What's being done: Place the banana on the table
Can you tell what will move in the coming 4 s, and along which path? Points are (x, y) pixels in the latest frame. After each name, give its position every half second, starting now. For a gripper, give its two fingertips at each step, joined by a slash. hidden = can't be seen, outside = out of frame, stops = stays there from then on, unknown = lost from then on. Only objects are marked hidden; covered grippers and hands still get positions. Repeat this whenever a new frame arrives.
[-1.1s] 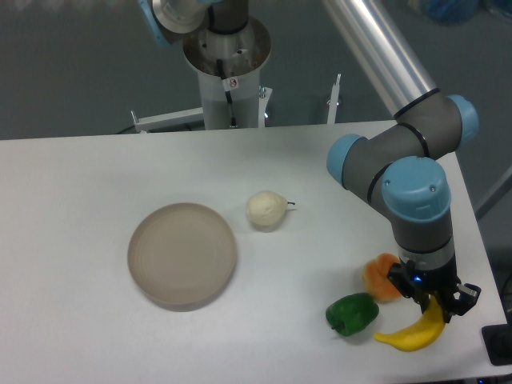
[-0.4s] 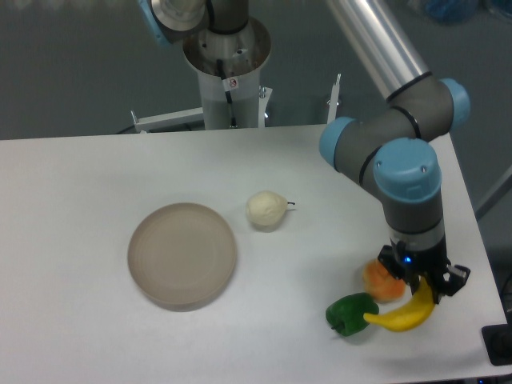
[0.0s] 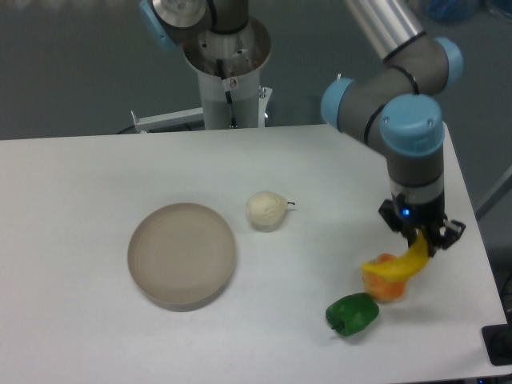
yellow banana: (410, 261) (387, 212) (363, 200) (349, 202) (349, 204) stops
gripper: (431, 257)/(416, 252) (407, 202)/(397, 196) (367, 198)/(358, 192) (359, 202)/(349, 196) (361, 204)/(352, 198) (361, 205)/(352, 199) (376, 209)/(350, 193) (424, 217)/(383, 198) (463, 245)/(418, 224)

